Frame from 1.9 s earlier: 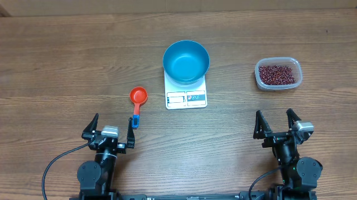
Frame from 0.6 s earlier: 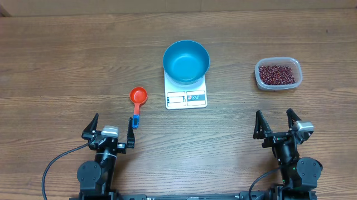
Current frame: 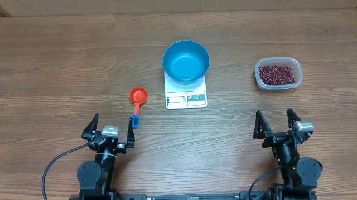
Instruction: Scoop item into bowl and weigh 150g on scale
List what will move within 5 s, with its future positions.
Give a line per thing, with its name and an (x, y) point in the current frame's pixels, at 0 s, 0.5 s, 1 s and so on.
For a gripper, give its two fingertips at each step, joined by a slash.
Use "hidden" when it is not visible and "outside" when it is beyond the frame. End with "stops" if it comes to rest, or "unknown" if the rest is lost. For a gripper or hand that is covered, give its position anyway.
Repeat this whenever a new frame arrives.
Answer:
robot's left gripper: (99, 115)/(130, 119) (99, 115)/(130, 119) (99, 115)/(130, 119) (99, 115)/(130, 119) (99, 115)/(130, 119) (99, 115)/(130, 119) (99, 115)/(130, 119) (99, 117)/(129, 120) (90, 114)/(123, 117) (88, 91)/(121, 94) (97, 73)/(127, 76)

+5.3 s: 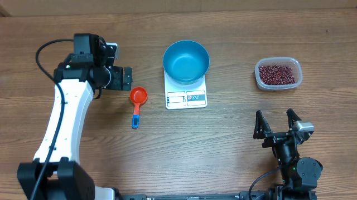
robot's left gripper: (103, 77)/(130, 79) (108, 86)/(134, 87) (112, 95)/(136, 96) (114, 99)/(138, 99) (114, 98)/(138, 99) (114, 97)/(138, 98) (114, 96)/(138, 96) (114, 96)/(138, 97) (115, 98)/(138, 98) (115, 98)/(138, 99) (123, 99)/(128, 99)

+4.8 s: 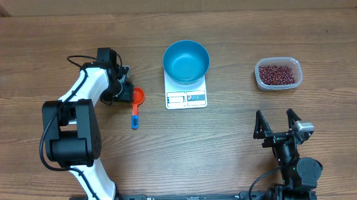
red scoop with blue handle tip: (136, 103) (131, 105) (130, 103) (127, 91) (123, 92) (123, 96) (123, 92) (125, 89) (128, 87) (134, 83) (146, 75)
robot's left gripper: (119, 98)/(132, 99) (127, 99)/(127, 99) (126, 103)/(127, 103) (118, 85)/(119, 85) (113, 94)/(113, 94) (112, 101)/(112, 101) (112, 96)/(112, 96) (114, 93)/(115, 93) (117, 92)/(117, 92) (125, 90)/(126, 90) (138, 81)/(138, 81)
robot's right gripper: (259, 112)/(288, 110) (259, 112)/(287, 110) (259, 112)/(288, 110) (259, 112)/(288, 110) (259, 112)/(287, 110) (259, 112)/(287, 110) (259, 112)/(285, 110) (258, 114)/(283, 113) (248, 97)/(270, 98) (236, 82)/(245, 89) (212, 80)/(218, 84)

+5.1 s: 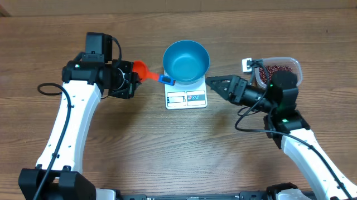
red scoop with blue handle tip: (147, 74) (173, 75) (188, 76) (189, 76) (192, 77) (195, 78) (195, 78) (197, 78) (202, 83) (217, 88) (230, 92)
robot's left gripper: (140, 81)/(140, 81) (166, 82)/(166, 82) (179, 83)/(179, 82) (182, 84)/(182, 84) (185, 85)/(185, 85) (189, 88)/(189, 87) (189, 88)/(189, 87) (189, 96)/(189, 79) (184, 101)/(190, 72) (173, 94)/(195, 75) (161, 93)/(183, 89)
robot's right gripper: (208, 81)/(215, 84) (199, 80)/(208, 83) (200, 80)/(208, 83) (201, 78)/(208, 80) (203, 76)/(208, 78) (204, 76)/(208, 78) (205, 77)/(206, 78) (207, 78)/(207, 78) (209, 83)/(209, 83) (221, 89)/(221, 89) (239, 93)/(239, 93)

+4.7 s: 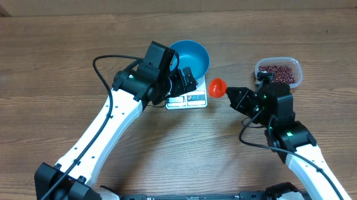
red scoop with blue handle tip: (224, 91) (235, 93) (244, 94) stops
robot's left gripper: (169, 93)/(195, 83) (164, 92)/(171, 91) (167, 86)/(167, 86) (179, 88)/(179, 89) (189, 92)/(189, 92) (190, 89)/(191, 89) (188, 93)/(189, 93) (189, 94)/(189, 94) (188, 96)/(189, 96) stops
robot's right gripper: (229, 90)/(229, 90) (243, 93)/(243, 93) (247, 93)/(247, 93) stops

